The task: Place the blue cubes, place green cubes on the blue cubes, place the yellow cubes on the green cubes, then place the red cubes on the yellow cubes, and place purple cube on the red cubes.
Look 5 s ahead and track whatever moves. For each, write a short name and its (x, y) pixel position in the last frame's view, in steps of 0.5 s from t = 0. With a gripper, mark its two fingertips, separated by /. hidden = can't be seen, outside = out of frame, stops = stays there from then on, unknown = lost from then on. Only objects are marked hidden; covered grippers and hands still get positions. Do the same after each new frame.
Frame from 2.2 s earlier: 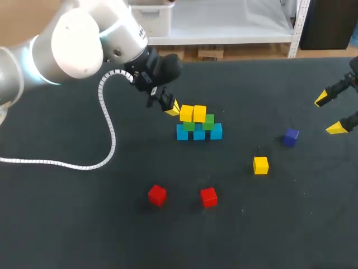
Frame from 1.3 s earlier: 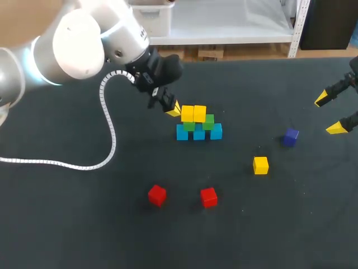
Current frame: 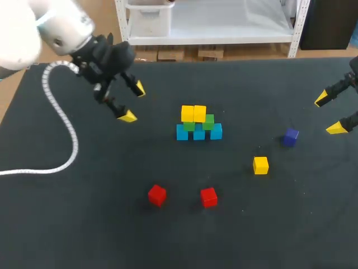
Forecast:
robot's left gripper: (142, 96)/(134, 118) (118, 104)/(111, 129) (101, 116)/(98, 143) (97, 119)/(94, 148) stops
robot's right gripper: (328, 131)/(317, 106) (328, 131)/(317, 106) (328, 131)/(317, 106) (328, 131)/(317, 106) (330, 126)/(319, 100) (303, 138)/(292, 111) (285, 172)/(279, 142) (272, 179)/(267, 151) (264, 177)/(260, 150) (262, 170)/(259, 156) (259, 168)/(258, 159)

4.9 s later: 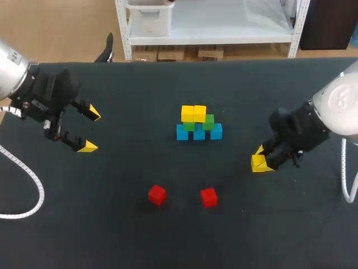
yellow cube: (258, 164) (258, 146) (247, 122) (228, 114) (218, 112) (214, 112) (213, 112) stops
robot's right gripper: (259, 168)/(258, 159) (259, 151)/(257, 142) (248, 126)/(246, 117) (229, 118)/(227, 109) (218, 116)/(217, 108) (215, 117)/(213, 108) (213, 117)/(212, 109) stops

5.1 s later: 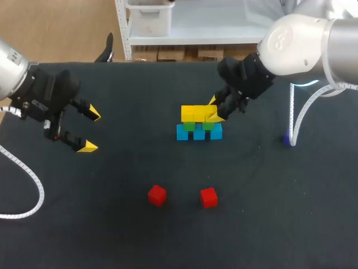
red cube: (209, 198) (209, 198) (209, 198) (209, 198) (209, 198) (209, 198) (209, 198) (209, 198) (209, 198) (207, 195) (213, 182)
robot's right gripper: (212, 120)/(210, 109) (214, 124)/(211, 101) (236, 120)/(234, 97) (255, 125)/(249, 100) (260, 145)/(250, 117) (247, 176)/(234, 146) (232, 201)/(221, 169) (220, 209)/(210, 178) (215, 214)/(205, 182) (210, 204)/(206, 189) (212, 192)/(210, 181)

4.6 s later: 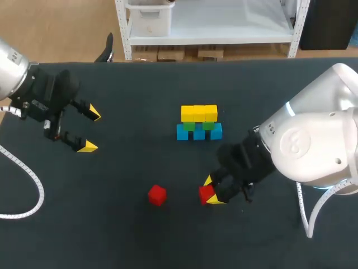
red cube: (207, 194) (214, 178) (222, 154) (226, 122) (226, 103) (213, 100) (208, 102) stops
robot's right gripper: (209, 201)/(206, 190) (215, 189)/(212, 179) (225, 161)/(222, 151) (227, 127)/(224, 117) (228, 108)/(226, 99) (214, 106)/(212, 97) (209, 108)/(208, 99) stops

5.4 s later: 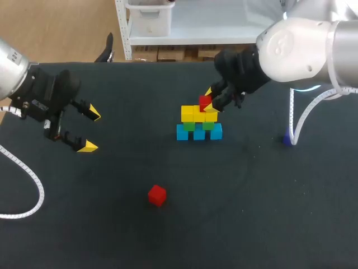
robot's left gripper: (97, 119)/(94, 147) (97, 119)/(94, 147) (97, 119)/(94, 147) (97, 119)/(94, 147) (97, 119)/(94, 147) (97, 119)/(94, 147) (97, 119)/(94, 147) (97, 119)/(94, 147) (101, 121)/(95, 151) (130, 144)/(117, 177) (151, 172)/(130, 205)
robot's right gripper: (207, 110)/(206, 101) (207, 110)/(206, 102) (207, 115)/(206, 97) (215, 108)/(215, 82) (252, 120)/(251, 94) (291, 143)/(288, 116) (322, 166)/(320, 137) (326, 174)/(325, 145) stops

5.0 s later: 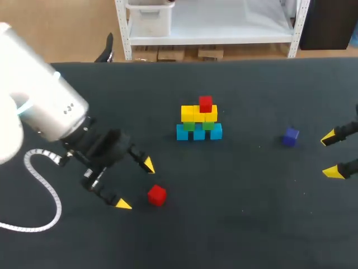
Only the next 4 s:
red cube: (157, 196) (157, 196) (157, 196) (158, 195) (153, 168) (151, 127) (170, 105) (181, 100) (189, 98)
robot's left gripper: (151, 172)/(130, 205) (167, 181)/(144, 209) (170, 184)/(148, 208) (162, 191)/(155, 199) (157, 166)/(152, 175) (150, 119)/(149, 129) (172, 98)/(172, 107) (185, 92)/(185, 100) (191, 94)/(190, 101)

